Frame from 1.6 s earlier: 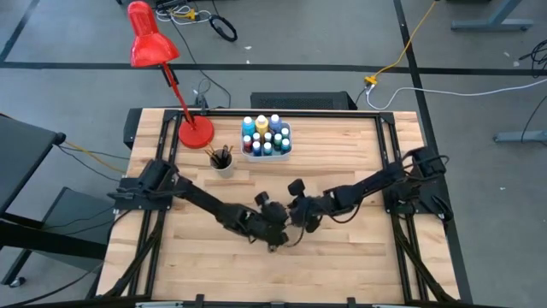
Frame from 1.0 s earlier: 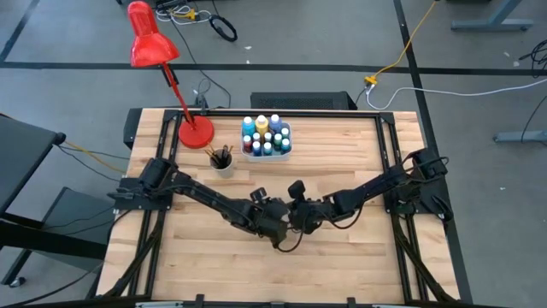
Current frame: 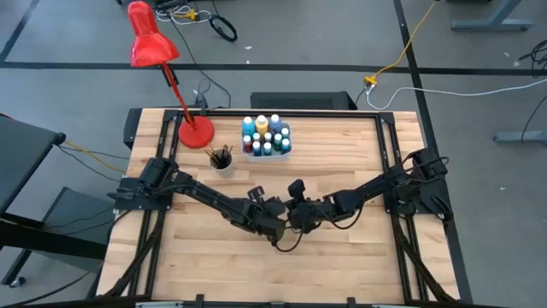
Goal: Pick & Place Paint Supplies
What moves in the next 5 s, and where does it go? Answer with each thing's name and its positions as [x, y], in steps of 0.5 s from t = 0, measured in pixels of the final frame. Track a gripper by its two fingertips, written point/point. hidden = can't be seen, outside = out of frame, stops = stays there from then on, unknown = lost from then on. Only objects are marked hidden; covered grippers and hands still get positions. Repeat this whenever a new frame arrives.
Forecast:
thin paintbrush: [287, 228] hidden hidden [231, 150] [220, 151] [225, 157] stops
robot's left gripper: [275, 207]/[276, 208] [264, 205]/[264, 206] [246, 174]/[247, 175] [232, 146]/[233, 146] [220, 146]/[222, 146] [224, 151]/[228, 152] [235, 160]/[239, 163] [251, 184]/[252, 185] [259, 205]/[259, 205] [240, 199]/[240, 200] [215, 189]/[215, 189]
robot's right gripper: [284, 205]/[284, 204] [287, 197]/[286, 191] [286, 206]/[285, 198] [287, 207]/[286, 198] [287, 207]/[285, 199] [287, 210]/[285, 202] [286, 210]/[284, 202] [280, 216]/[279, 209] [276, 227]/[276, 227] [285, 220]/[285, 220] [315, 194]/[315, 194]

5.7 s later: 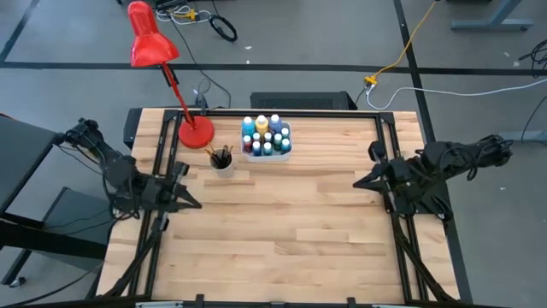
robot's left gripper: [203, 207]/[202, 208] [209, 200]/[209, 202] [203, 194]/[203, 195] [200, 191]/[200, 192] [207, 180]/[207, 181] [211, 180]/[211, 181] stops
robot's right gripper: [352, 186]/[352, 185] [356, 189]/[355, 188] [361, 191]/[361, 190] [366, 192]/[366, 192] [362, 200]/[361, 199] [361, 205]/[361, 204] [357, 207]/[357, 206] [352, 206]/[351, 205] [346, 202]/[346, 201] stops

